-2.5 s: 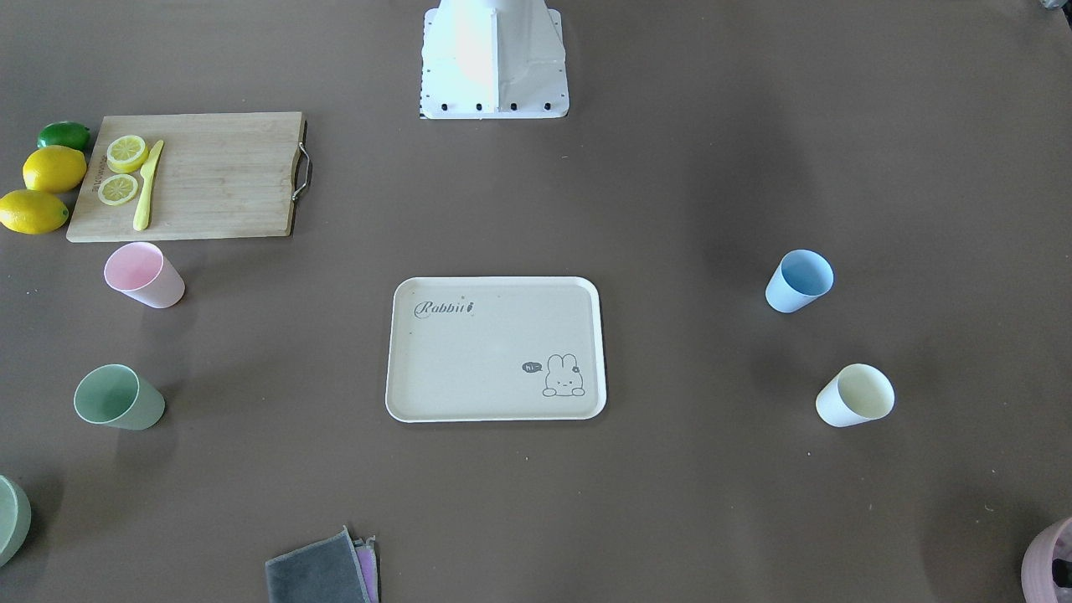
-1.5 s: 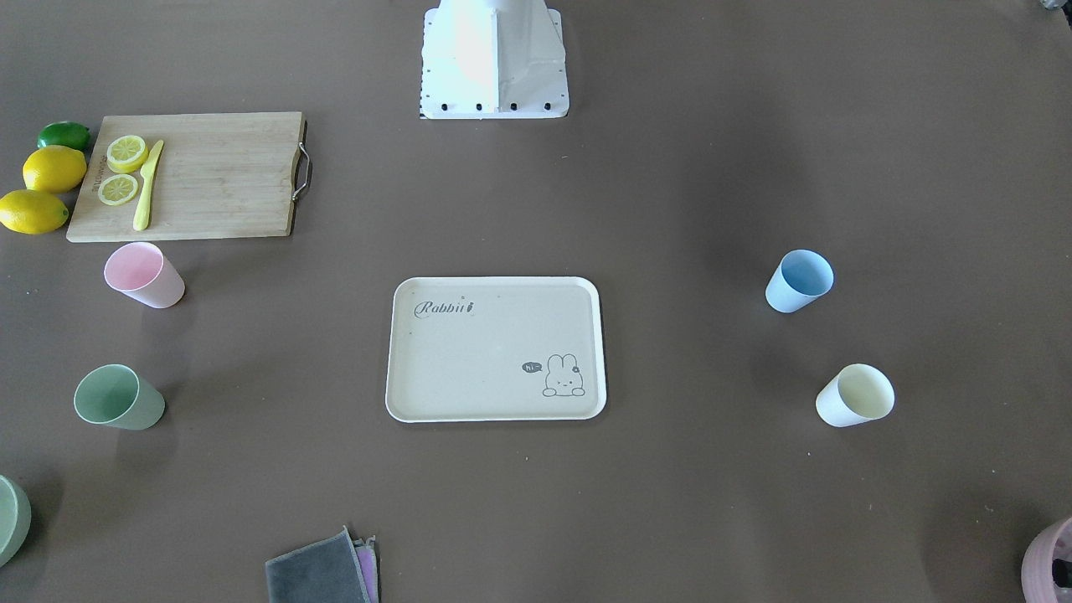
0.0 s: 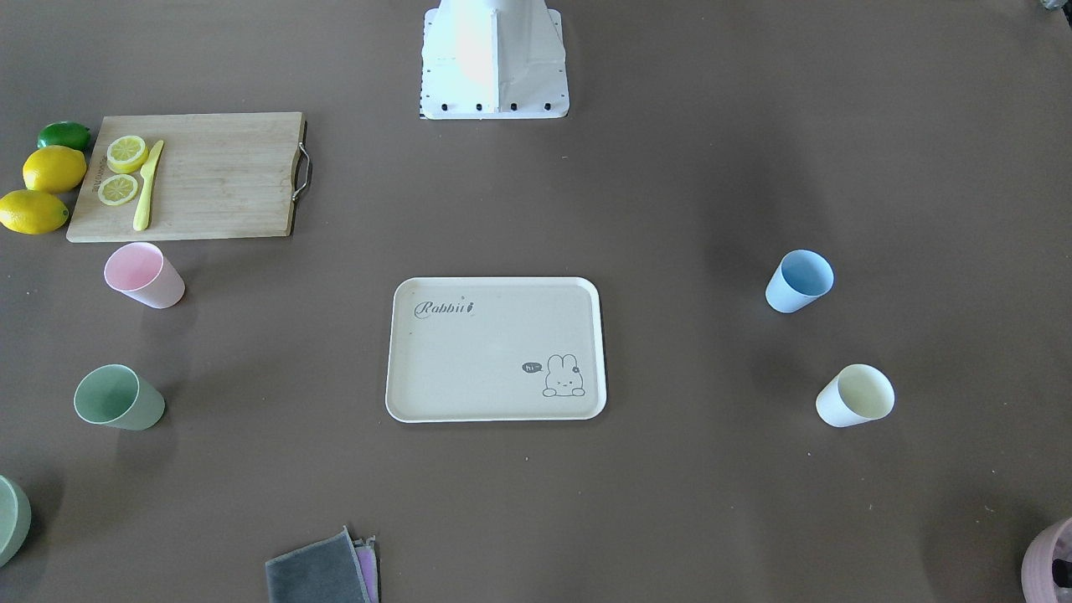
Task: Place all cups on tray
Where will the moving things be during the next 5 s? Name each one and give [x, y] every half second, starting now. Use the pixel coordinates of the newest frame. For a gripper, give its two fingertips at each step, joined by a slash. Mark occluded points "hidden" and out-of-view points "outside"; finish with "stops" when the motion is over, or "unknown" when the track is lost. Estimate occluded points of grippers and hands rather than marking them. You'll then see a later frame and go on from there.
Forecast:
cream cup: [854, 395] [854, 395] [854, 395] [854, 395] [853, 396] [846, 398] [809, 397] [676, 383] [581, 373] [570, 373] [573, 372]
robot's left gripper: outside outside/[1050, 289] [1011, 370]/[945, 351] [945, 403]/[883, 386] [916, 402]/[866, 388] [902, 405]/[865, 395] [851, 407]/[850, 407] [691, 390]/[690, 389] [605, 373]/[603, 372] [598, 372]/[587, 371] [687, 368]/[625, 356]
robot's right gripper: outside outside outside outside outside outside outside outside outside outside [29, 291]/outside

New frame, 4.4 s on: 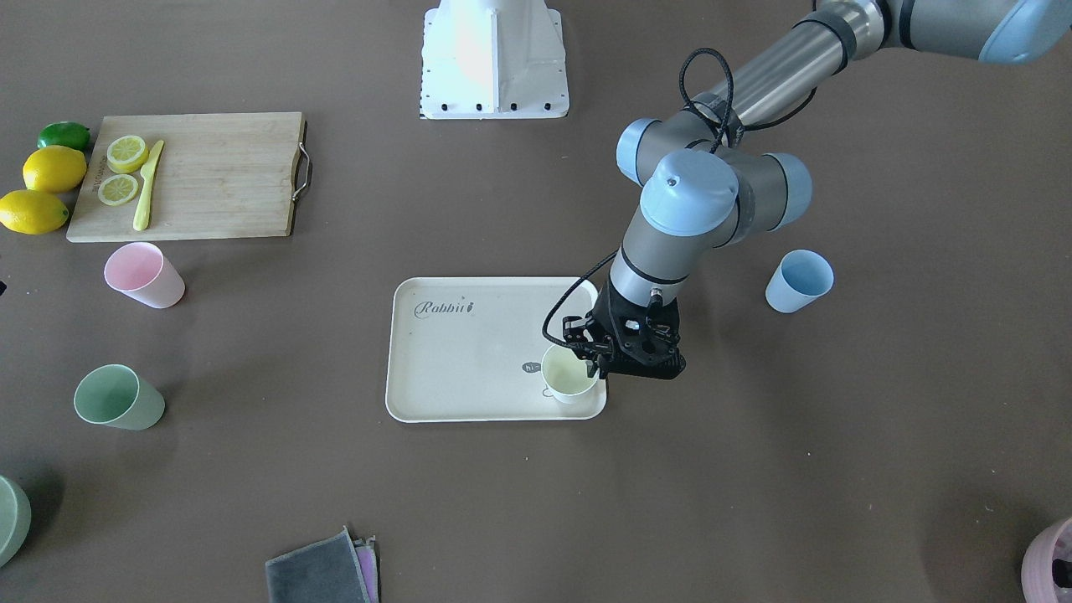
pink cup: [144, 275] [144, 275] [144, 275] [144, 275] [144, 275] [196, 276] [281, 279] [364, 283] [432, 293] stops
robot's left gripper: [597, 373]/[592, 372] [647, 370]/[600, 363] [786, 371]/[716, 355] [810, 375]/[739, 358] [811, 376]/[740, 359] [812, 375]/[742, 358] [885, 376]/[813, 356] [938, 372]/[867, 350] [943, 369]/[871, 348] [945, 357]/[875, 336] [939, 292]/[875, 276]
robot's right gripper: outside [16, 292]/outside [68, 283]/outside [117, 269]/[53, 271] [134, 276]/[89, 275] [138, 281]/[135, 281] [221, 291]/[218, 290] [347, 279]/[345, 278] [413, 290]/[409, 289] [433, 290]/[391, 281] [345, 304]/[275, 292]

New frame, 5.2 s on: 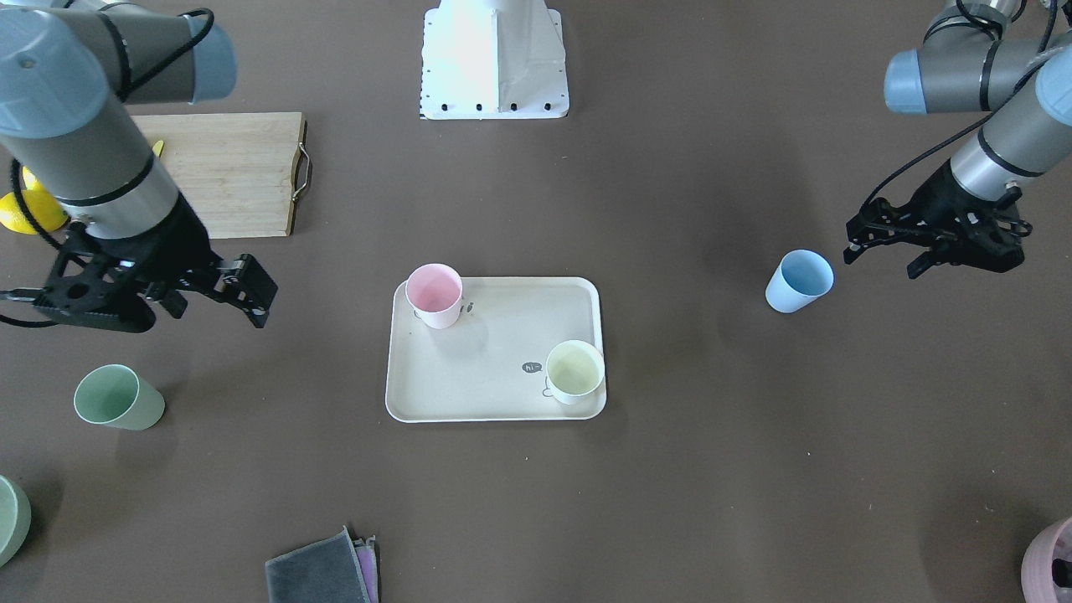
blue cup: [799, 281] [799, 281] [798, 281] [780, 280] [706, 273] [629, 270] [594, 281] [559, 292] stops
robot's left gripper: [905, 276]/[846, 261] [854, 272]/[800, 262] [839, 290]/[802, 283] [800, 292]/[799, 291] [742, 289]/[740, 288] [619, 271]/[618, 270] [575, 287]/[573, 287] [584, 296]/[562, 294] [690, 312]/[626, 303] [830, 321]/[760, 305] [845, 322]/[775, 306]
robot's right gripper: [265, 320]/[189, 312] [105, 328]/[19, 330] [87, 327]/[0, 329] [76, 324]/outside [52, 323]/outside [46, 345]/outside [47, 348]/outside [51, 347]/outside [77, 350]/outside [89, 372]/[21, 379] [113, 391]/[53, 396]

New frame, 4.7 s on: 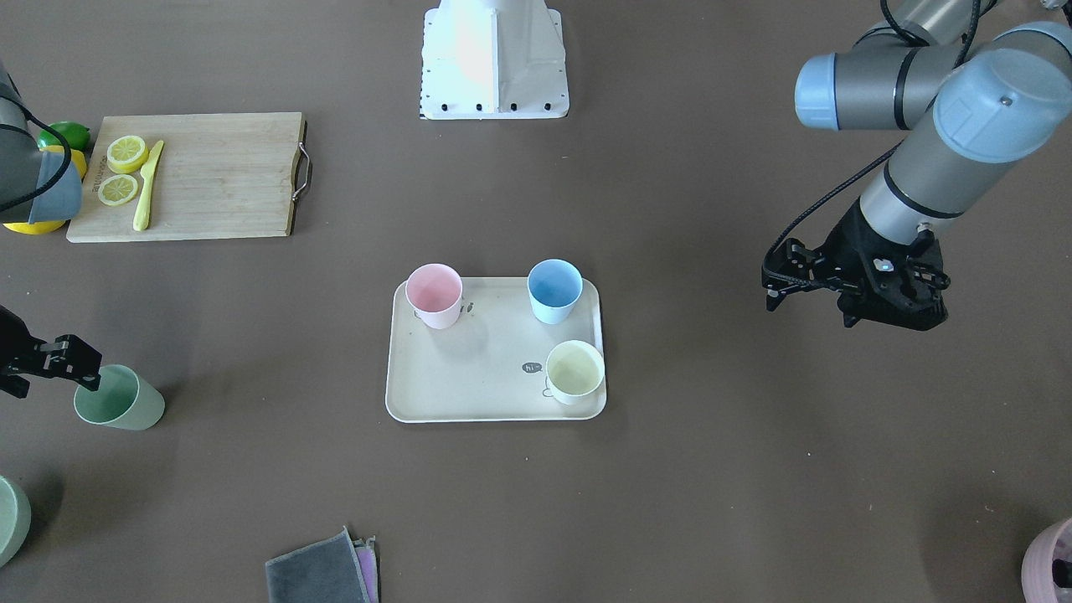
green cup: [119, 397] [128, 394] [144, 391] [244, 380] [344, 369] [437, 358] stops
robot's left gripper: [840, 321]/[770, 306] [847, 323]/[777, 307] [954, 341]/[877, 322] outside/[1032, 328] outside/[1047, 321] outside/[1045, 318] outside/[1045, 313] outside/[1056, 290] outside outside outside
robot's right gripper: [94, 384]/[27, 391] [115, 393]/[65, 396] [121, 394]/[118, 394] [239, 389]/[237, 389] [383, 358]/[380, 357] [416, 348]/[406, 345] [426, 361]/[366, 347] [327, 391]/[254, 379] [92, 405]/[3, 405] outside outside

